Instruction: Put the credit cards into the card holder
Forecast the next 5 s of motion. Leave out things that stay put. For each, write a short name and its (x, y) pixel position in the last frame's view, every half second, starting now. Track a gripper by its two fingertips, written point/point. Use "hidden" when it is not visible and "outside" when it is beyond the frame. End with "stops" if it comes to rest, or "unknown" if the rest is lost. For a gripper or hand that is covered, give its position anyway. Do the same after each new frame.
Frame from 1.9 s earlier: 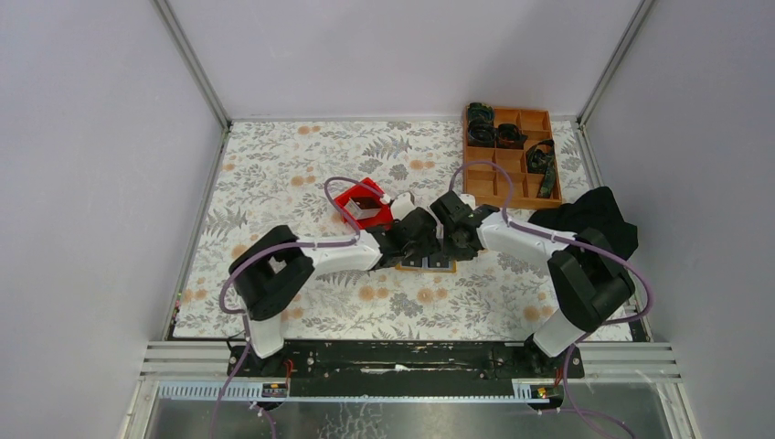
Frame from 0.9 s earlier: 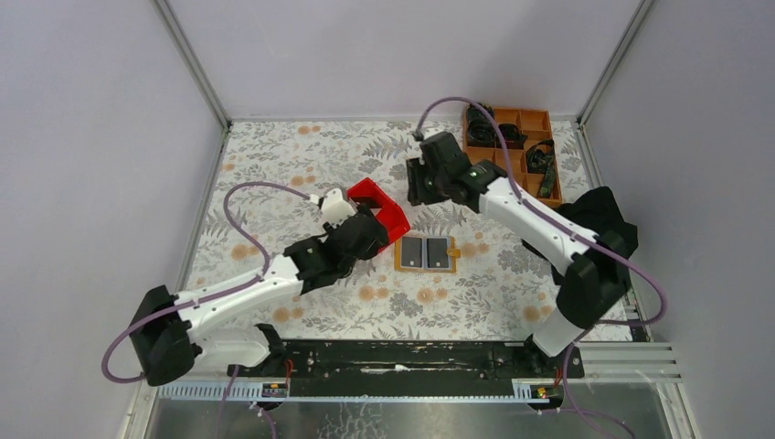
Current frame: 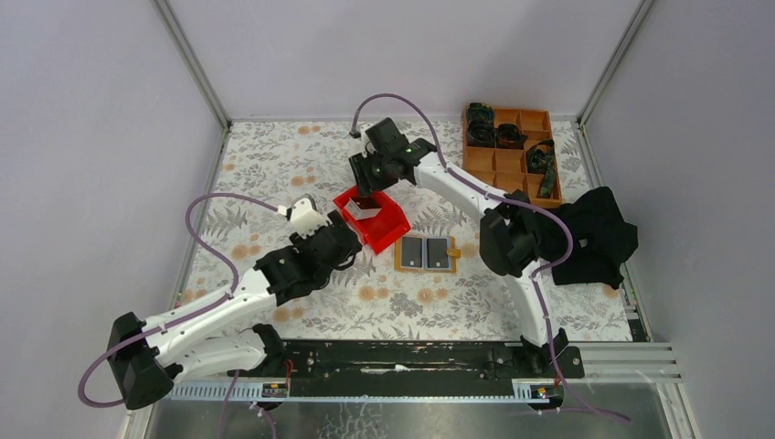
red plastic bin: (372, 217) (372, 218) (372, 218) (369, 220) (366, 222) (364, 223) (363, 223) (362, 224) stops
black credit card: (366, 204) (365, 204) (364, 205) (361, 207) (357, 210) (356, 211) (355, 212) (353, 213) (352, 213) stops
stack of white and gold cards: (362, 210) (362, 210) (362, 211) (359, 213) (355, 216) (354, 216) (352, 217) (351, 218) (350, 218) stops
robot's left gripper: (331, 246)/(355, 234) (326, 245)/(349, 233) (321, 248)/(343, 235) (318, 251)/(340, 237) (320, 249)/(342, 235) (321, 247)/(343, 233) (321, 246)/(343, 233) (319, 248)/(341, 234) stops
robot's right gripper: (359, 194)/(373, 187) (358, 204)/(371, 197) (353, 208)/(366, 202) (351, 206)/(358, 202) (346, 209)/(351, 207) (353, 203)/(357, 201) (353, 204)/(359, 201) (347, 216)/(359, 209) (344, 217)/(352, 213) (339, 218)/(349, 213) (337, 220)/(348, 214)

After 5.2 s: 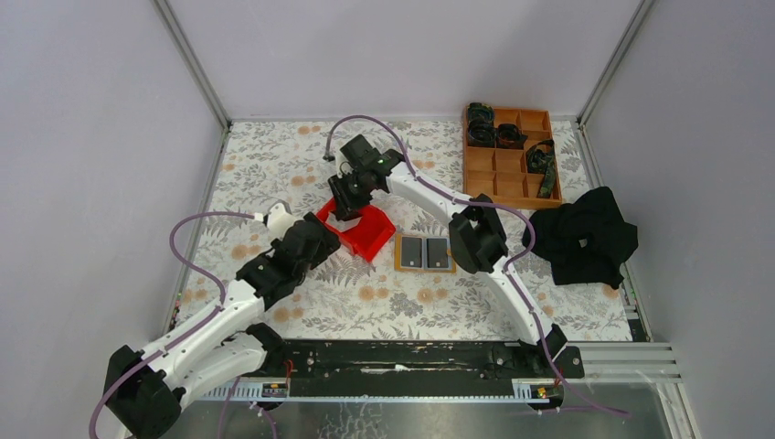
red plastic bin: (355, 227) (353, 230) (352, 230) (355, 228) (361, 223) (374, 213) (382, 208) (388, 205) (393, 202) stops
black credit card: (346, 216) (344, 218) (344, 218) (346, 216) (352, 211) (368, 201) (378, 195) (383, 189) (389, 187) (394, 185) (396, 183)
stack of white and gold cards: (343, 222) (341, 224) (340, 224) (343, 222) (350, 216) (366, 206) (375, 200) (379, 195) (385, 192) stops
robot's right gripper: (338, 219)/(344, 216) (334, 220)/(339, 218) (337, 220)/(340, 218) (340, 216)/(343, 214) (348, 208)/(351, 207) (362, 200)/(366, 198) (370, 193)/(373, 191) (378, 186)/(381, 184) (382, 184)/(386, 183) (386, 186)/(388, 185) (390, 181)/(393, 180)

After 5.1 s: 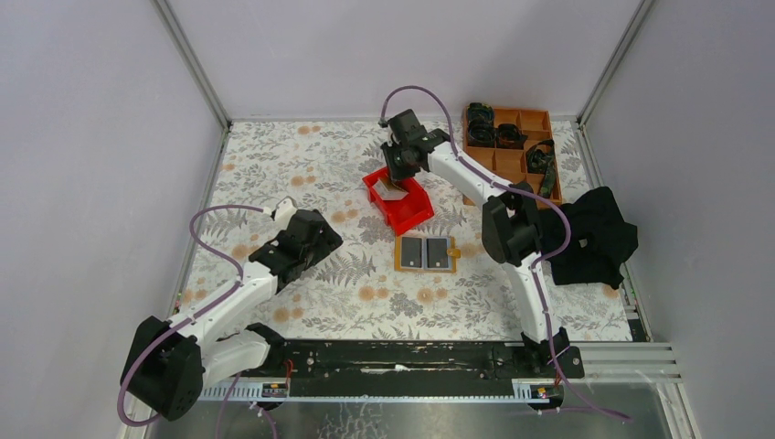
black credit card: (396, 182) (401, 179) (405, 179) (405, 180) (405, 192) (397, 224) (389, 242) (384, 246) (383, 247) (383, 247) (381, 229)
robot's left gripper: (319, 250)/(339, 236) (320, 249)/(340, 235) (320, 247)/(340, 233) (321, 243)/(342, 229) (332, 223)/(355, 216) (366, 220)/(381, 222) (376, 237)/(385, 241) (382, 243)/(385, 245) (384, 246)/(384, 246) (384, 244)/(384, 244) (378, 226)/(378, 226)
robot's right gripper: (391, 180)/(394, 179) (399, 175)/(402, 174) (407, 173)/(407, 173) (408, 176)/(408, 176) (411, 178)/(411, 178) (405, 227)/(405, 227) (397, 232)/(397, 232) (393, 241)/(393, 241) (392, 238)/(393, 238) (392, 225)/(409, 219) (421, 163)/(449, 157)

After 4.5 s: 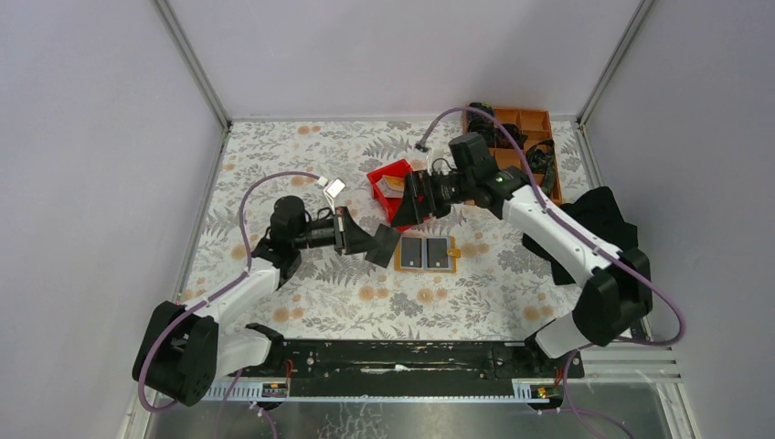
black credit card: (383, 246) (381, 228) (380, 213) (383, 209) (387, 206) (387, 204) (401, 203) (434, 232) (443, 245) (439, 250) (438, 251)
robot's left gripper: (383, 243)/(383, 243) (378, 225)/(378, 225) (379, 211)/(379, 211) (382, 205)/(382, 205) (385, 202)/(385, 202) (385, 199)/(385, 199) (375, 214)/(378, 207) (390, 246)/(398, 244) (404, 250)/(410, 250) (406, 255)/(412, 255) (403, 260)/(409, 260)
robot's right gripper: (393, 222)/(411, 216) (420, 163)/(449, 157) (405, 192)/(421, 189) (393, 198)/(403, 196) (390, 198)/(395, 198) (390, 199)/(390, 199) (400, 201)/(400, 201) (437, 228)/(437, 228) (444, 239)/(444, 239) (446, 244)/(446, 244) (446, 250)/(446, 250)

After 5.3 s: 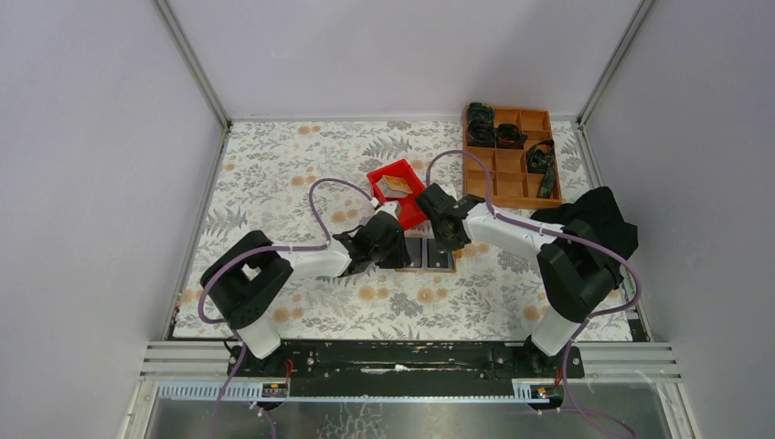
robot's left gripper: (404, 260)/(410, 260) (404, 260)/(410, 260) (405, 259)/(411, 259) (405, 259)/(411, 259) (405, 259)/(411, 259) (405, 259)/(411, 259) (405, 259)/(411, 259) (405, 259)/(411, 259) (404, 260)/(410, 260) (390, 266)/(396, 266) (379, 266)/(386, 266)

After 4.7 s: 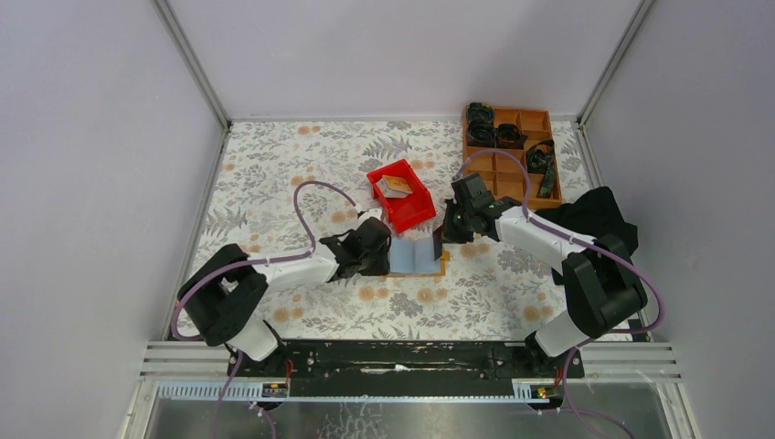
black credit card: (437, 244) (443, 241) (435, 246) (426, 251) (421, 255) (417, 257) (414, 258) stops
robot's right gripper: (439, 239)/(439, 239) (446, 237)/(446, 237) (440, 237)/(440, 237) (427, 245)/(427, 245) (422, 250)/(422, 250) (420, 253)/(420, 253) (417, 254)/(417, 254) stops

